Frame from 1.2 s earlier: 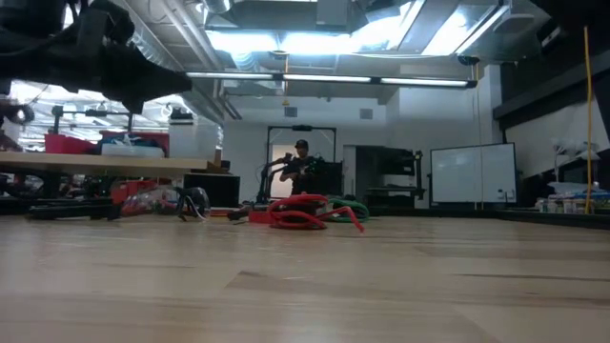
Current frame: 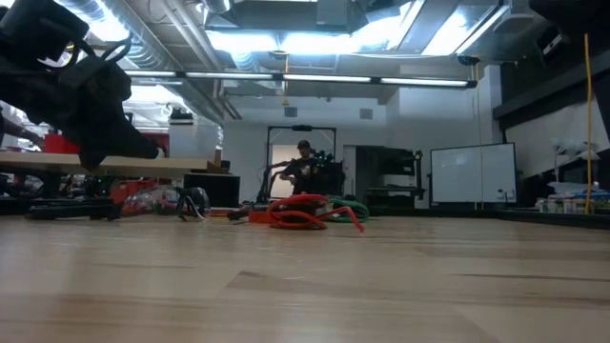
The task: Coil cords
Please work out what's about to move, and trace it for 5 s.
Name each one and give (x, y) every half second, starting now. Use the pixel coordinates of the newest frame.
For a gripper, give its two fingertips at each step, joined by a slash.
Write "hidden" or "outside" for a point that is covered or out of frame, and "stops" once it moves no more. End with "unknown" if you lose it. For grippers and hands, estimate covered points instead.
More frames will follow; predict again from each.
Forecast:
robot's left gripper: (156, 154)/(156, 154) (157, 89)/(157, 88) (138, 30)/(138, 30) (125, 36)/(125, 36) (122, 33)/(122, 33) (132, 18)/(131, 18) (132, 27)/(131, 26) (131, 32)/(131, 32) (131, 33)/(131, 33) (131, 33)/(131, 32) (128, 59)/(127, 58)
robot's right gripper: outside/(532, 5) outside/(532, 5) outside/(532, 4) outside/(538, 0) outside outside outside outside/(541, 1) (520, 36)/(509, 48) (508, 50)/(498, 61) (489, 82)/(482, 90)

